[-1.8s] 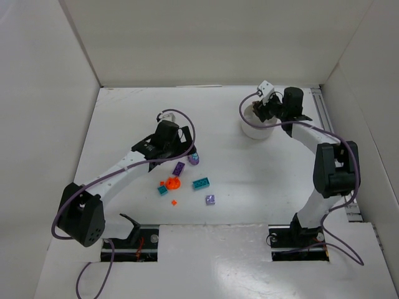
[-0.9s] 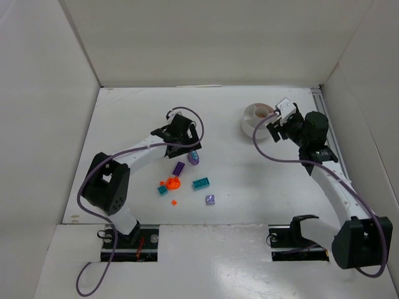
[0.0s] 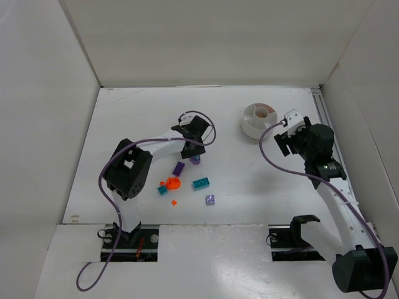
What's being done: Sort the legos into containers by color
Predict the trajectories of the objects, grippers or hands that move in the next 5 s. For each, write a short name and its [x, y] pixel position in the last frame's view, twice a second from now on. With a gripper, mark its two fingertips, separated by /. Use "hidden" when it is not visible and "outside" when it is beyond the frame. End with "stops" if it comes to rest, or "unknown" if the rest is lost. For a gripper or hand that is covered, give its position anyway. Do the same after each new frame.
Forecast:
rounded purple lego with blue print: [195, 159] [214, 140] [221, 131] [215, 133] [209, 134] [213, 129] [229, 119] hidden [281, 122] [279, 119] hidden
robot's left gripper: [191, 156]/[199, 154] [209, 136]/[217, 133] [215, 130]/[222, 127] [209, 131]/[215, 128] [204, 135]/[209, 132] [201, 133]/[206, 130] [196, 136]/[212, 129] [168, 136]/[188, 125] [167, 139]/[187, 131] [165, 143]/[185, 136] [165, 144]/[185, 136]
robot's right gripper: [280, 139]/[297, 128] [250, 147]/[262, 131] [224, 141]/[235, 122] [216, 142]/[227, 125] [208, 142]/[214, 129] [204, 140]/[207, 130] [223, 129]/[227, 122] [276, 123]/[281, 116] [284, 122]/[287, 115] [276, 123]/[279, 116] [273, 122]/[276, 115]

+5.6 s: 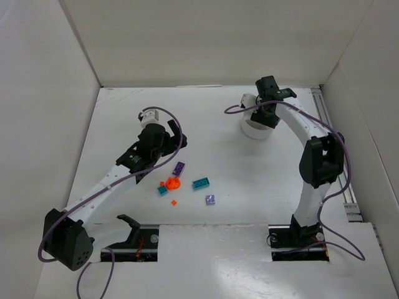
robot's left gripper: [165, 144]/[185, 137] [165, 145]/[185, 137] [166, 145]/[186, 138] [167, 146]/[187, 139] [167, 147]/[187, 139] [167, 147]/[187, 140] [169, 148]/[189, 141] [170, 148]/[189, 141] [171, 148]/[191, 142] stops
robot's right gripper: [273, 125]/[278, 113] [273, 125]/[280, 112] [273, 125]/[281, 112] [277, 125]/[285, 113] [274, 122]/[278, 117] [275, 122]/[278, 116] [270, 122]/[273, 115] [270, 118]/[273, 112] [267, 118]/[266, 111] [271, 117]/[268, 110] [271, 119]/[267, 113]

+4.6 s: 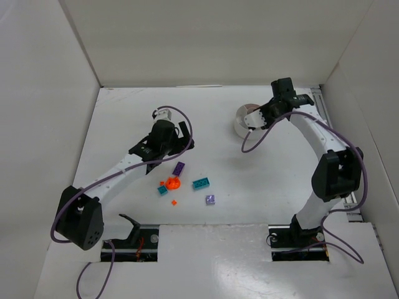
robot's left gripper: [173, 147]/[193, 141] [173, 147]/[193, 142] [174, 147]/[194, 142] [174, 146]/[194, 140] [170, 144]/[190, 139] [166, 165]/[186, 159] [166, 168]/[185, 161] [163, 168]/[183, 160] [164, 167]/[183, 159] [166, 167]/[185, 160] [171, 169]/[190, 164]
robot's right gripper: [270, 117]/[267, 110] [271, 119]/[267, 113] [270, 128]/[266, 122] [273, 126]/[262, 110] [256, 107]/[261, 83] [227, 144]/[234, 124] [211, 185]/[219, 167] [203, 205]/[215, 194] [205, 205]/[213, 200] [210, 197]/[217, 193] [263, 136]/[271, 134]

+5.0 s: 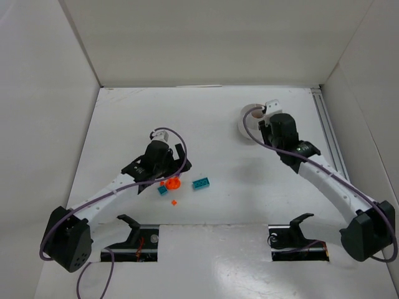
robot's left gripper: [171, 169]/[190, 164] [172, 168]/[191, 163] [172, 168]/[192, 164] [171, 168]/[191, 164] [171, 168]/[191, 164] [171, 167]/[188, 165] [181, 171]/[185, 171] [202, 168]/[207, 170] [225, 168]/[230, 173] [228, 163]/[234, 168] [227, 160]/[232, 165]
robot's right gripper: [266, 134]/[274, 131] [273, 119]/[279, 115] [268, 119]/[274, 115] [265, 120]/[274, 114] [265, 122]/[272, 117] [266, 114]/[274, 106] [269, 120]/[277, 113] [262, 135]/[270, 126] [239, 160]/[244, 147] [230, 161]/[234, 153] [229, 157]/[230, 154]

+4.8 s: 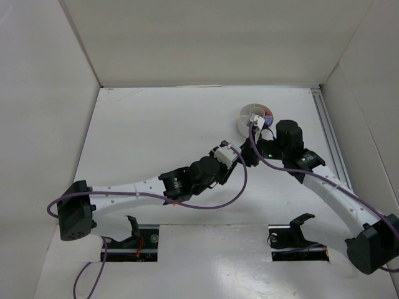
robot's left gripper: [228, 160]/[233, 165] [222, 154]/[237, 166] [204, 148]/[225, 157] [184, 152]/[205, 152] [180, 154]/[200, 153] [179, 155]/[199, 154] [179, 156]/[199, 154] [179, 156]/[199, 154] [178, 157]/[199, 155] [174, 163]/[194, 157] [161, 176]/[180, 166]
robot's right gripper: [230, 158]/[231, 155] [230, 151]/[231, 149] [257, 117]/[259, 115] [271, 111]/[273, 109] [268, 113]/[270, 112] [265, 115]/[267, 113] [264, 117]/[266, 116] [262, 119]/[264, 118] [260, 121]/[267, 116] [232, 140]/[242, 119] [206, 185]/[200, 165]

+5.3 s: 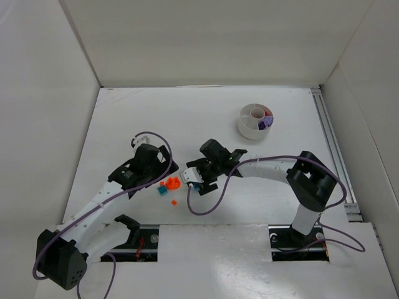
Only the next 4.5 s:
long teal lego brick: [201, 183] hidden [199, 171] [223, 137] [245, 112] [246, 116] [246, 119] hidden [247, 123] [247, 123]
robot's left gripper: [158, 177]/[177, 166] [158, 178]/[177, 167] [158, 178]/[176, 167] [160, 172]/[179, 162] [162, 169]/[181, 159] [163, 168]/[182, 158] [163, 168]/[182, 158] [159, 179]/[177, 165] [154, 196]/[168, 182] [156, 197]/[165, 187]
robot's right gripper: [200, 190]/[193, 173] [199, 190]/[195, 182] [198, 176]/[196, 169] [233, 118]/[237, 111] [241, 113]/[245, 107] [243, 118]/[246, 112] [241, 122]/[247, 112] [240, 125]/[252, 106] [250, 125]/[268, 109] [258, 127]/[278, 113]

